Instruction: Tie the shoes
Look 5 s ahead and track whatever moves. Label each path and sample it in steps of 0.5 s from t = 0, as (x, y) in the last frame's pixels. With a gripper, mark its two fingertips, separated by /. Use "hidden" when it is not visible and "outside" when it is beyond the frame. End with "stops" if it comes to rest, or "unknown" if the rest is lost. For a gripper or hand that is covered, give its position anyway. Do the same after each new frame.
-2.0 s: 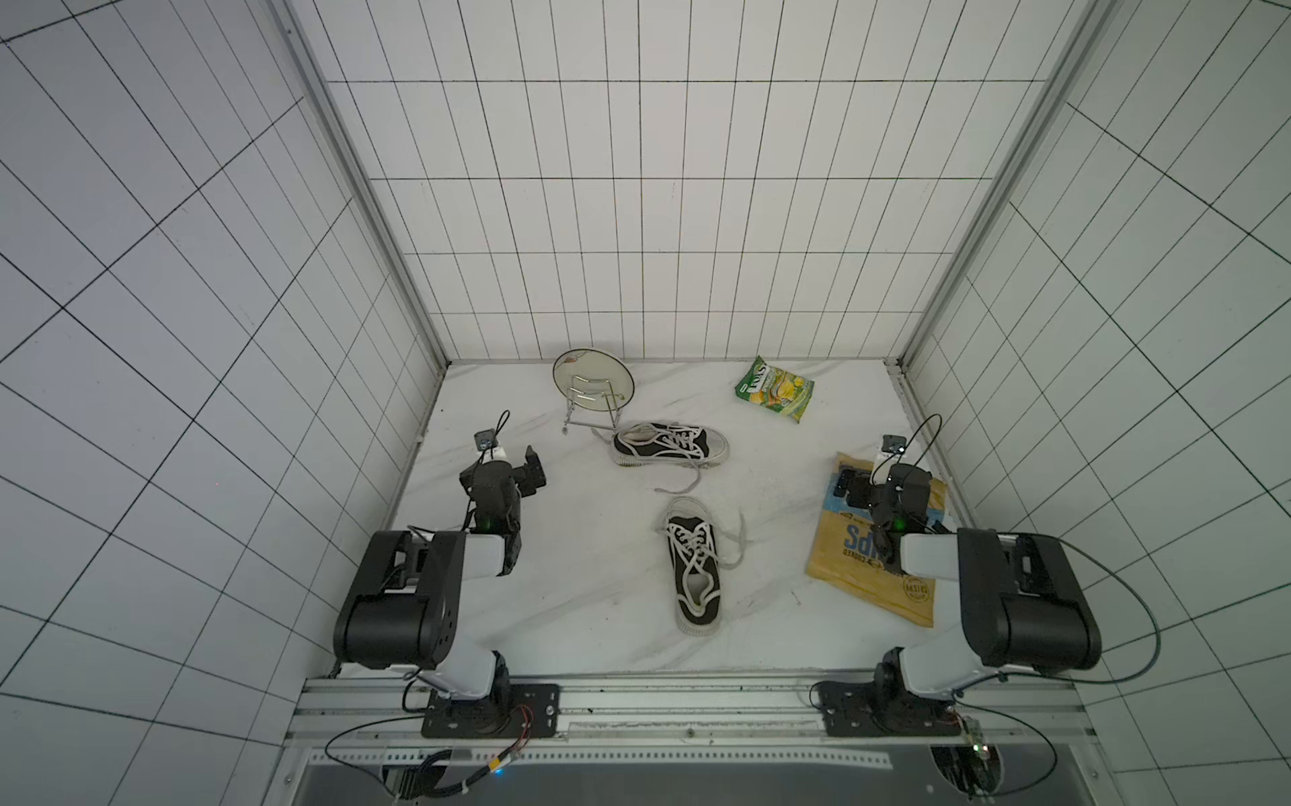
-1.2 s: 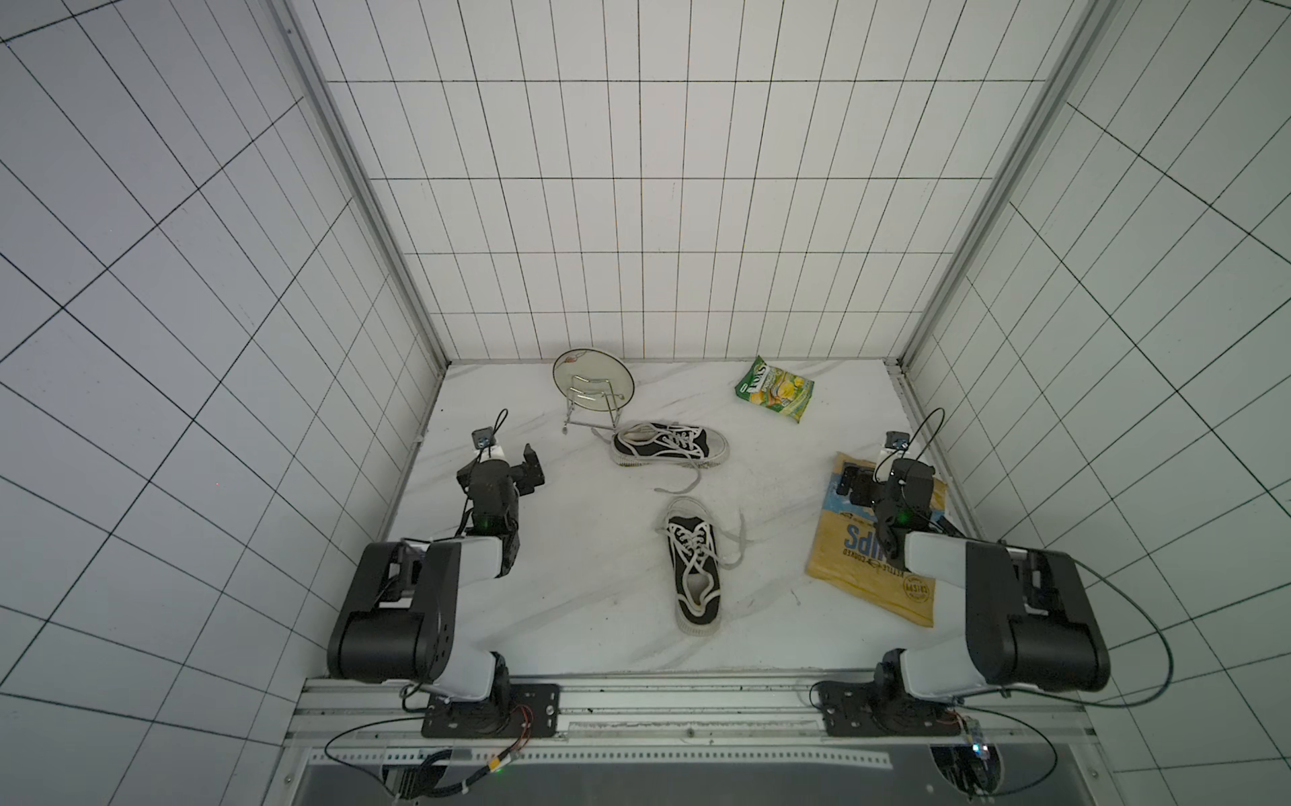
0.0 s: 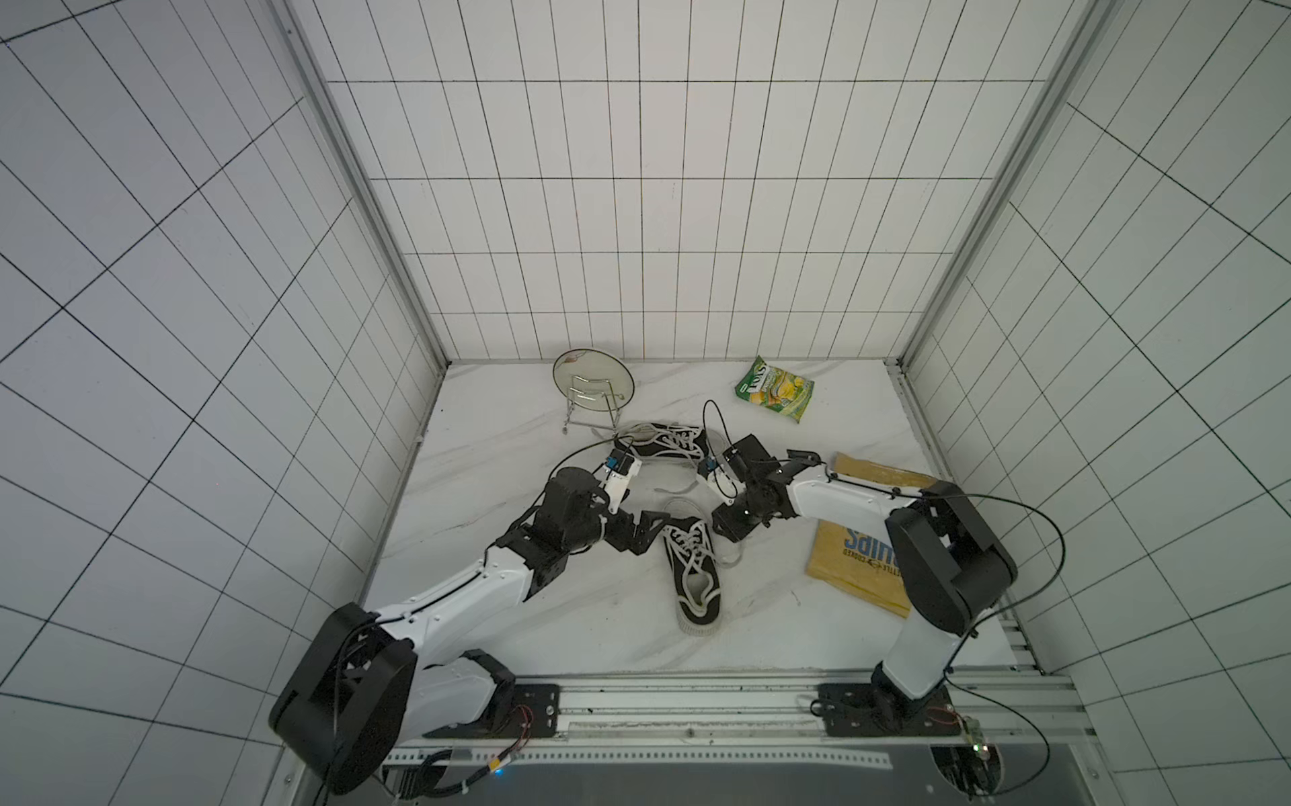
robot's left gripper: (628, 493)/(666, 516) (627, 494)/(664, 517) (626, 494)/(664, 517) (630, 484)/(667, 507) (675, 482)/(700, 499) (700, 505)/(706, 509) (683, 495)/(684, 495) (680, 497)/(680, 497) (679, 499)/(680, 499) (696, 512)/(697, 512) (702, 515)/(709, 517)
robot's right gripper: (715, 531)/(729, 519) (717, 538)/(734, 521) (721, 543)/(733, 531) (722, 489)/(723, 488) (722, 453)/(724, 451) (730, 419)/(731, 418) (745, 428)/(759, 425) (731, 514)/(761, 508) (730, 530)/(742, 527) (744, 482)/(746, 482) (727, 456)/(728, 456)

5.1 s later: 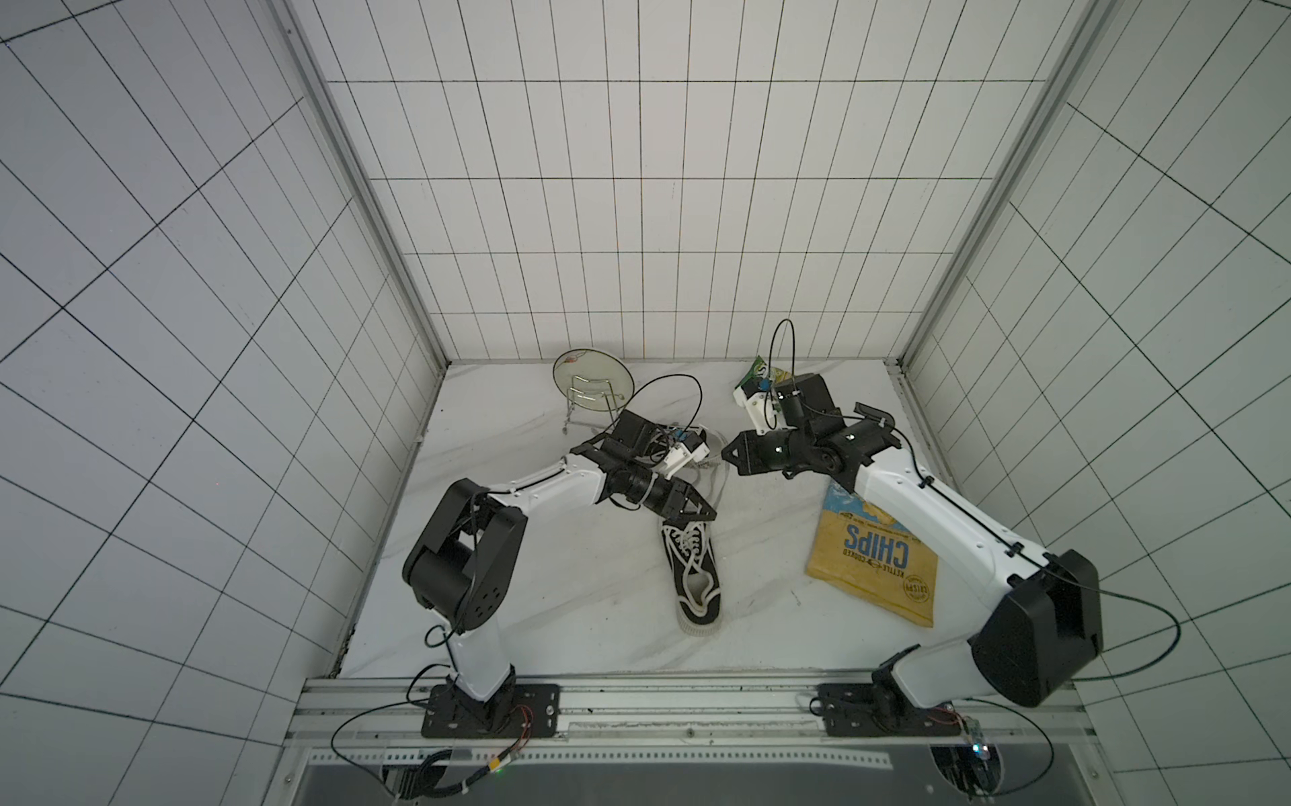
black sneaker with white laces: (692, 562) (692, 562) (692, 562) (684, 550) (681, 530) stops
robot's left gripper: (706, 513)/(714, 517) (722, 515)/(724, 516) (708, 518)/(709, 519) (692, 489)/(693, 489) (691, 472)/(691, 472) (687, 483)/(687, 483) (688, 481)/(689, 481) (688, 482)/(688, 482) (688, 482)/(688, 482) (685, 480)/(685, 480) (681, 490)/(684, 490)
robot's right gripper: (724, 454)/(725, 454) (723, 448)/(725, 448) (693, 481)/(694, 482) (686, 483)/(687, 484) (687, 455)/(691, 457) (719, 453)/(741, 454) (696, 486)/(712, 472) (682, 479)/(690, 470) (678, 489)/(686, 477) (685, 493)/(686, 492) (686, 439)/(687, 438)

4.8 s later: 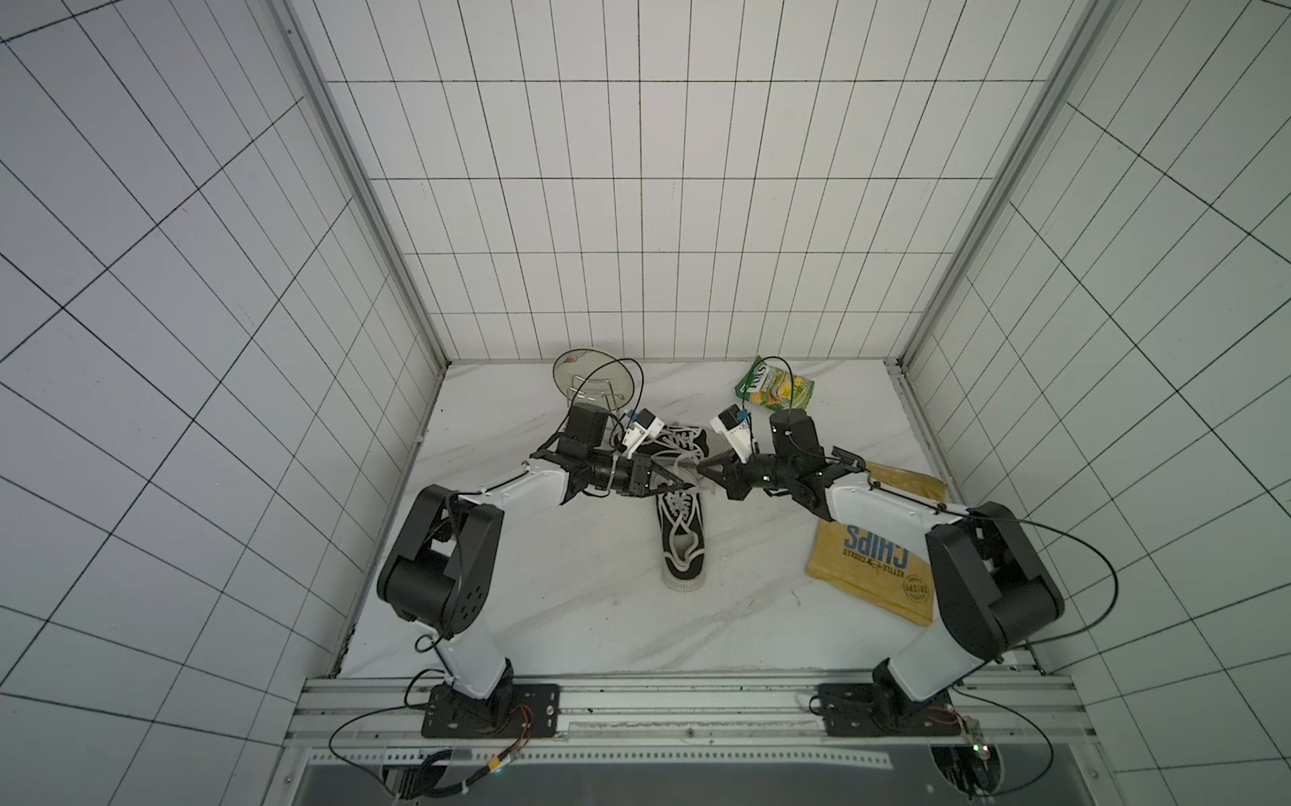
robot's left gripper: (681, 486)/(681, 486) (687, 493)/(691, 493) (689, 490)/(689, 490) (684, 486)/(684, 486) (680, 481)/(680, 481) (680, 480)/(680, 480) (684, 490)/(685, 489) (666, 488)/(670, 488) (629, 464)/(656, 474) (679, 496)/(686, 502) (682, 494)/(688, 500)
robot's right gripper: (697, 469)/(698, 468) (667, 450)/(668, 449) (660, 471)/(664, 468) (701, 447)/(716, 439) (690, 501)/(707, 478) (672, 498)/(692, 471) (671, 477)/(683, 463) (677, 472)/(678, 470) (683, 471)/(684, 470) stops

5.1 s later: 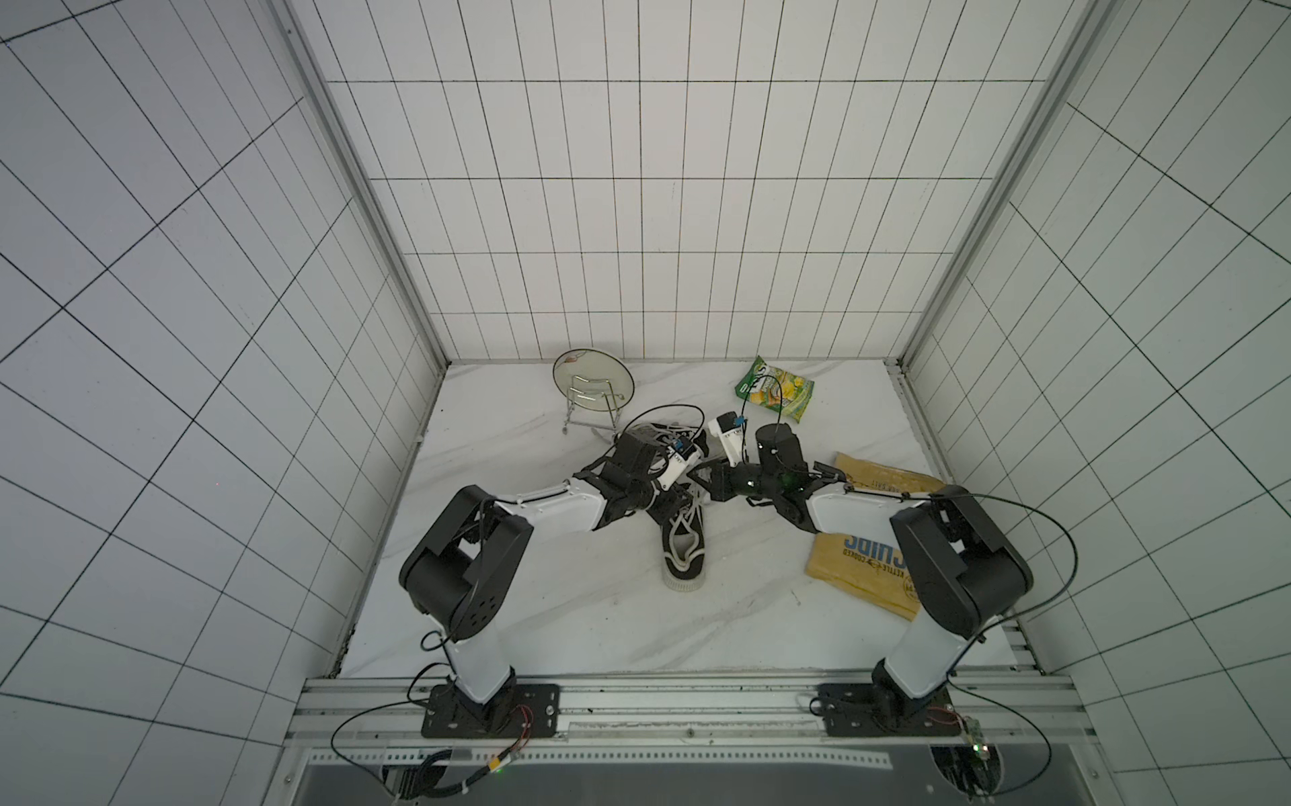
robot's left gripper: (683, 492)/(690, 499) (691, 488)/(692, 489) (680, 501)/(681, 501) (632, 513)/(632, 513) (630, 514)/(630, 514) (631, 510)/(631, 511) (612, 510)/(612, 510) (563, 518)/(564, 517) (541, 530)/(541, 530) (574, 532)/(594, 530) (623, 516)/(645, 537)
robot's right gripper: (688, 471)/(689, 470) (690, 470)/(691, 470) (690, 490)/(700, 485) (711, 470)/(738, 464) (725, 494)/(743, 522) (708, 500)/(711, 510) (762, 473)/(763, 474) (832, 510)/(833, 511) (866, 519)/(866, 521) (817, 489)/(818, 490) (795, 483)/(796, 484)

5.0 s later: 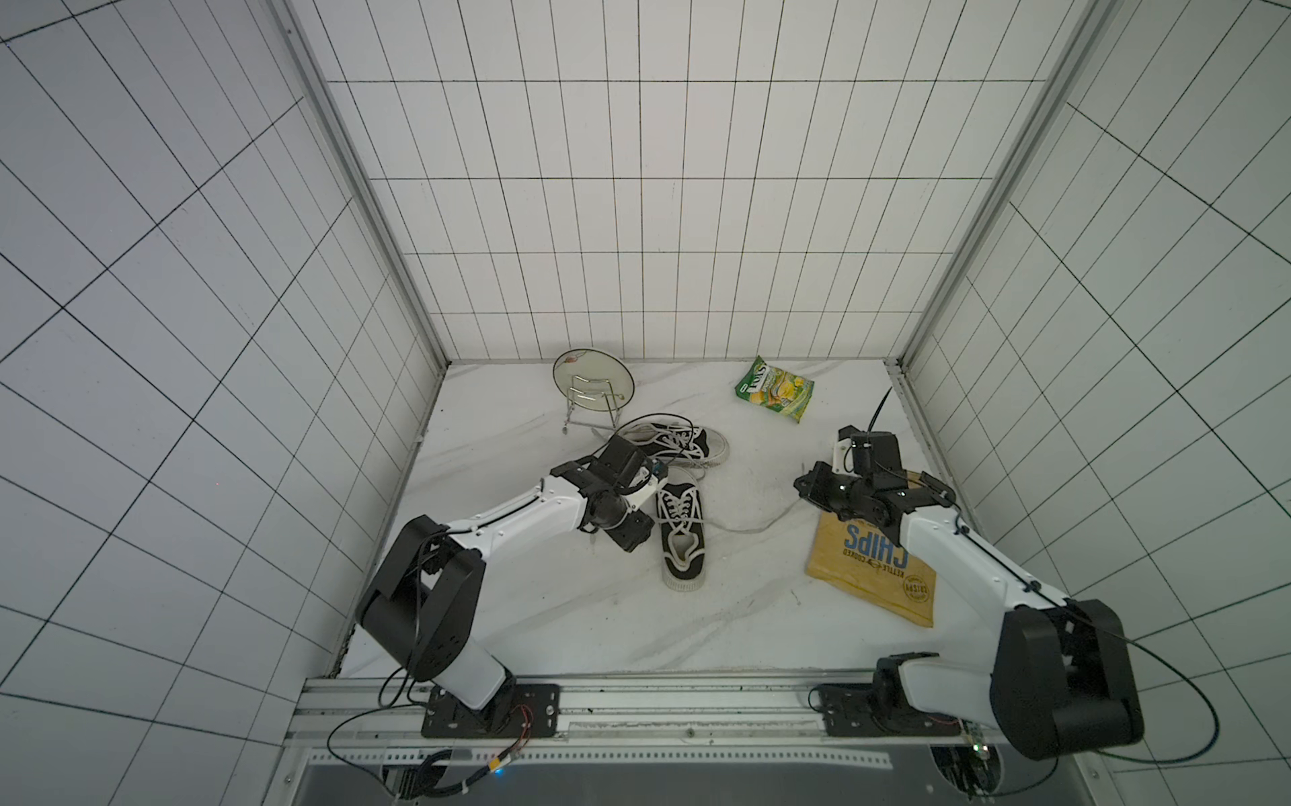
robot's left gripper: (623, 516)/(645, 537) (649, 507)/(656, 527) (655, 521)/(655, 522) (679, 505)/(680, 505) (685, 503)/(686, 504) (669, 517)/(670, 517) (676, 517)/(676, 517) (678, 516)/(679, 516) (676, 516)/(676, 517) (631, 481)/(661, 484) (631, 480)/(653, 483)
robot's right gripper: (795, 483)/(796, 484) (790, 485)/(791, 486) (790, 487)/(791, 488) (816, 475)/(818, 476) (811, 438)/(812, 439) (683, 430)/(683, 431) (673, 445)/(689, 457) (682, 492)/(693, 492) (677, 510)/(681, 510) (687, 501)/(688, 501) (692, 503)/(693, 502)

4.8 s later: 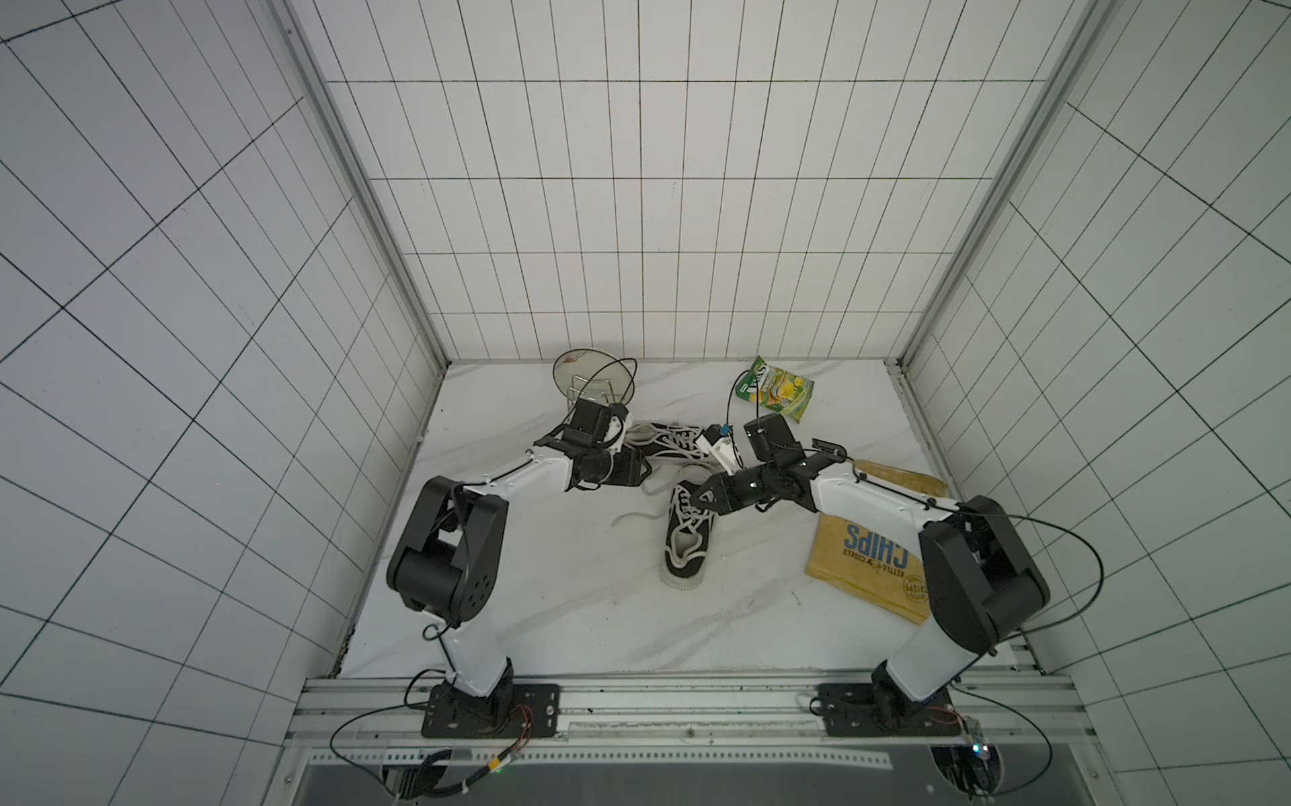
robot's left gripper: (626, 471)/(649, 472) (632, 483)/(651, 486) (640, 477)/(650, 479) (638, 480)/(639, 480) (604, 481)/(605, 481) (739, 555)/(739, 556) (719, 522)/(734, 547) (663, 478)/(672, 486) (677, 492)/(679, 495) stops
robot's right gripper: (691, 501)/(692, 501) (681, 502)/(696, 495) (664, 507)/(682, 496) (680, 499)/(681, 498) (686, 490)/(688, 490) (684, 486)/(685, 486) (682, 484)/(683, 483) (681, 484)/(682, 484) (682, 485)/(683, 485) (692, 503)/(700, 498) (681, 530)/(687, 526)

